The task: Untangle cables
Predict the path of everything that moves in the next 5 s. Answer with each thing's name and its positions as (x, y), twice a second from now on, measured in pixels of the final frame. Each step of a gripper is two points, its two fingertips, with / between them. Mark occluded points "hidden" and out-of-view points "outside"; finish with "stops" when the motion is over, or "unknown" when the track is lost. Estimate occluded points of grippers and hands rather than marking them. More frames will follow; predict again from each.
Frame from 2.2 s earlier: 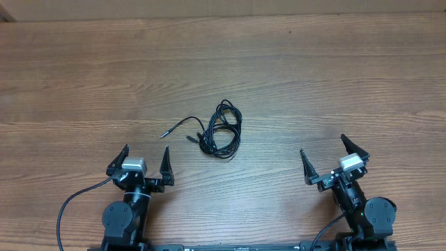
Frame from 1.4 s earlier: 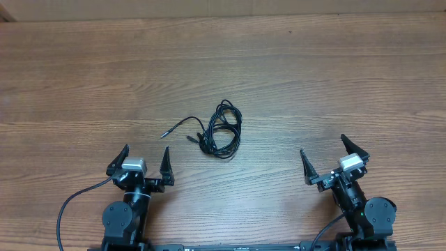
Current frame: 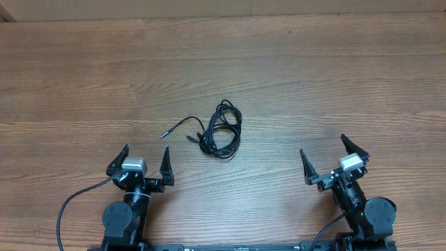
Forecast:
robot's left gripper: (130, 146)/(167, 148) (130, 146)/(167, 148) (130, 146)/(167, 148) (131, 146)/(167, 148) (131, 146)/(167, 149) (131, 148)/(167, 150) (131, 150)/(168, 153) (133, 148)/(169, 150) (137, 143)/(172, 146) (143, 139)/(177, 143) (149, 138)/(182, 144)

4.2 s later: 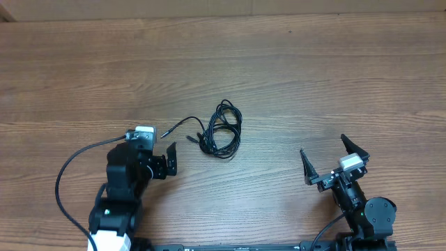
robot's left gripper: (139, 142)/(174, 145) (146, 139)/(179, 144) (151, 138)/(183, 144) (152, 138)/(184, 145) (152, 138)/(184, 145) (155, 138)/(187, 145) (159, 139)/(190, 147) (167, 141)/(196, 149) (176, 144)/(202, 151) (182, 149)/(210, 154) (182, 133)/(214, 141)

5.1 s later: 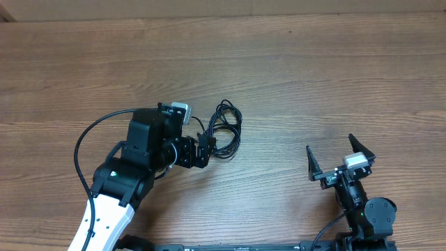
robot's left gripper: (182, 134)/(214, 141) (182, 135)/(214, 141) (184, 134)/(216, 139) (185, 129)/(217, 135) (184, 128)/(215, 134) (184, 124)/(215, 132) (187, 116)/(218, 125) (186, 113)/(217, 122) (191, 103)/(220, 114) (193, 110)/(220, 123) (196, 102)/(221, 119)

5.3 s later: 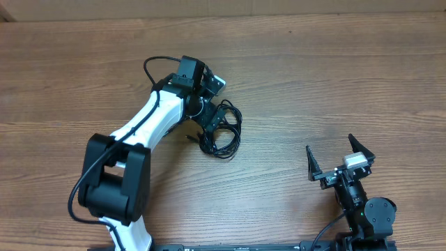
tangled black cable bundle: (220, 132) (221, 130) (222, 128) (226, 117) (233, 98) (237, 105) (243, 114) (252, 120) (266, 121) (278, 125) (282, 129)
robot's left gripper: (196, 105)/(220, 121) (199, 112)/(216, 123) (213, 116)/(214, 117) (224, 93)/(224, 93) (226, 85)/(226, 85) (228, 94)/(228, 94) (229, 105)/(229, 105) (244, 111)/(244, 111) (256, 111)/(256, 112) (263, 114)/(263, 114) (266, 119)/(266, 119)
robot's right gripper: (310, 147)/(348, 136) (310, 147)/(348, 136) (310, 147)/(348, 136) (310, 147)/(348, 136) (310, 146)/(348, 135) (312, 143)/(351, 133) (322, 150)/(359, 142) (310, 147)/(343, 139) (299, 132)/(326, 125) (298, 132)/(321, 120) (298, 125)/(320, 106)

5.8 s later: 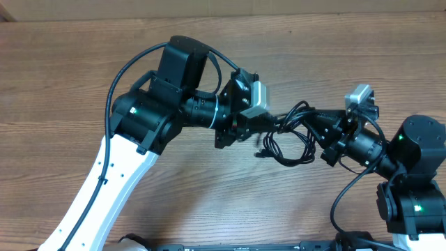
tangled black cable bundle: (289, 135) (288, 129) (295, 121) (305, 112) (306, 107) stops
robot's left gripper: (276, 121)/(276, 128) (266, 96)/(277, 137) (272, 105)/(279, 146) (260, 102)/(282, 127) (259, 94)/(288, 102) (271, 100)/(301, 115) (268, 93)/(300, 111) (276, 89)/(306, 107) (277, 89)/(307, 107) (273, 88)/(309, 110) (286, 91)/(321, 114)
robot's right gripper: (301, 112)/(301, 112) (304, 110)/(304, 110) (308, 107)/(308, 107) (321, 98)/(321, 98) (324, 95)/(324, 95) (323, 97)/(323, 97) (322, 101)/(322, 101) (320, 102)/(320, 102) (321, 102)/(321, 102) (326, 99)/(326, 99) (322, 98)/(322, 98)

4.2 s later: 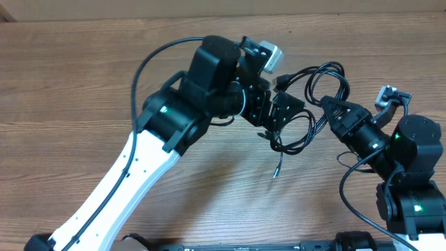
tangled black cable bundle: (307, 108) (306, 108) (305, 107) (301, 109) (298, 111) (297, 112) (296, 113) (295, 113) (287, 114) (282, 115) (283, 118)
robot's left gripper: (270, 87)/(302, 105) (282, 92)/(317, 119) (288, 89)/(323, 110) (286, 87)/(320, 102) (286, 86)/(316, 97) (290, 84)/(314, 92) (292, 85)/(312, 92) (302, 89)/(302, 89) (295, 94)/(295, 94) (286, 96)/(286, 96) (290, 99)/(290, 99)
robot's right gripper: (324, 101)/(325, 101) (324, 98)/(324, 98) (322, 98)/(322, 98) (318, 100)/(318, 100) (314, 101)/(315, 101) (312, 102)/(312, 102) (310, 104)/(310, 104) (309, 104)/(309, 105) (305, 104)/(311, 109) (307, 103)/(318, 105) (310, 104)/(317, 102)

